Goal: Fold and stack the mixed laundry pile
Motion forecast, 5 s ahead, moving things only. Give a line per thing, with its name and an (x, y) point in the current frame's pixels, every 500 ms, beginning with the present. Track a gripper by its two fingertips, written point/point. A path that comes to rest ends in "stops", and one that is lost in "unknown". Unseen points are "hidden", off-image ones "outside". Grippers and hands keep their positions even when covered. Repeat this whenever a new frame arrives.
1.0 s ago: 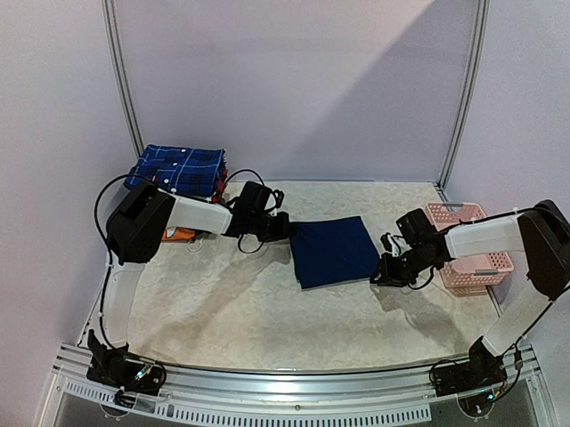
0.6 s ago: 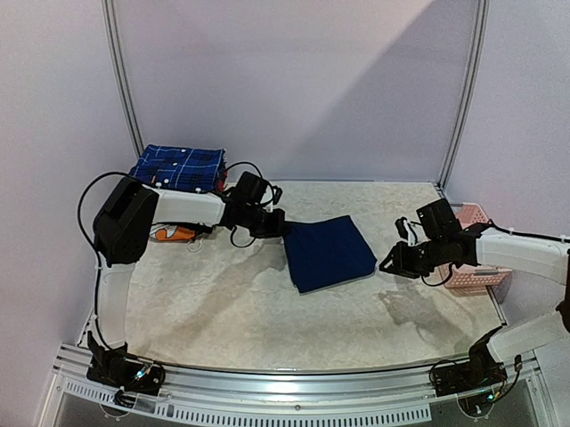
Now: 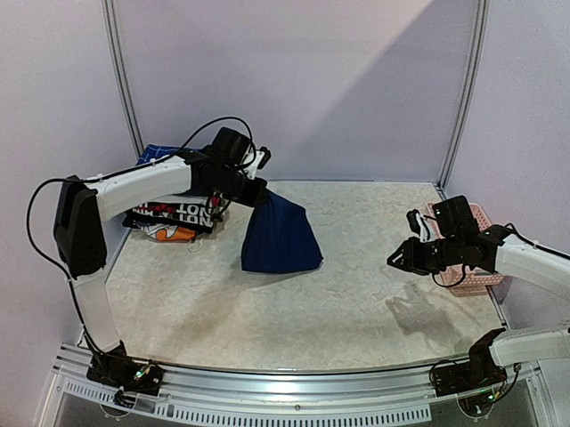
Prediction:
folded navy blue garment: (279, 237) (253, 214) (235, 185) (219, 157) (204, 149) (192, 156) (188, 157) (185, 159) (183, 162) (187, 167) (187, 168)
robot's left gripper: (264, 198)/(265, 199) (247, 171)/(248, 172) (229, 148)/(230, 148) (204, 102)/(206, 103) (187, 102)/(188, 102) (176, 114)/(177, 114) (167, 117)/(168, 117) (159, 127)/(160, 127) (136, 127)/(161, 128) (134, 132)/(155, 127) (151, 156)/(166, 151)
robot's right gripper: (388, 262)/(395, 264) (389, 262)/(396, 264) (389, 263)/(396, 265) (389, 264)/(396, 266) (389, 269)/(396, 271) (386, 273)/(393, 275) (386, 274)/(393, 276) (386, 277)/(392, 278) (384, 279)/(391, 280) (381, 278)/(388, 280) (379, 276)/(386, 277)

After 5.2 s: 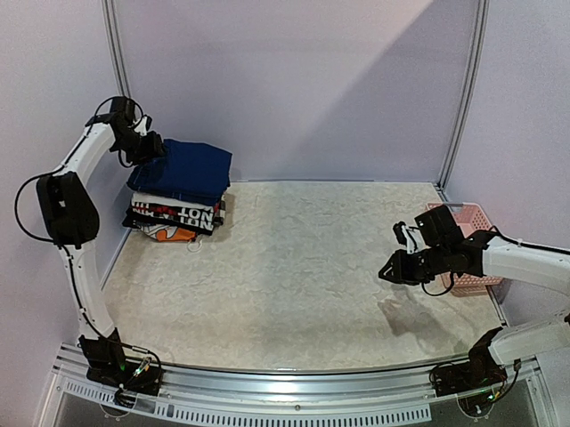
robot's left gripper: (153, 159)/(167, 154) (165, 165)/(165, 165) (156, 162)/(156, 162) (151, 162)/(151, 161) (143, 168)/(152, 164) (131, 160)/(143, 154) (122, 142)/(146, 133) (128, 173)/(161, 166) (133, 225)/(167, 224) (141, 256)/(175, 256) (143, 274)/(175, 275)
robot's right gripper: (379, 275)/(386, 276) (379, 275)/(386, 276) (379, 275)/(386, 277) (379, 276)/(386, 277) (379, 277)/(386, 279) (379, 276)/(387, 277) (374, 246)/(390, 249) (375, 227)/(402, 233) (389, 224)/(413, 229) (412, 241)/(432, 248) (402, 265)/(421, 270)

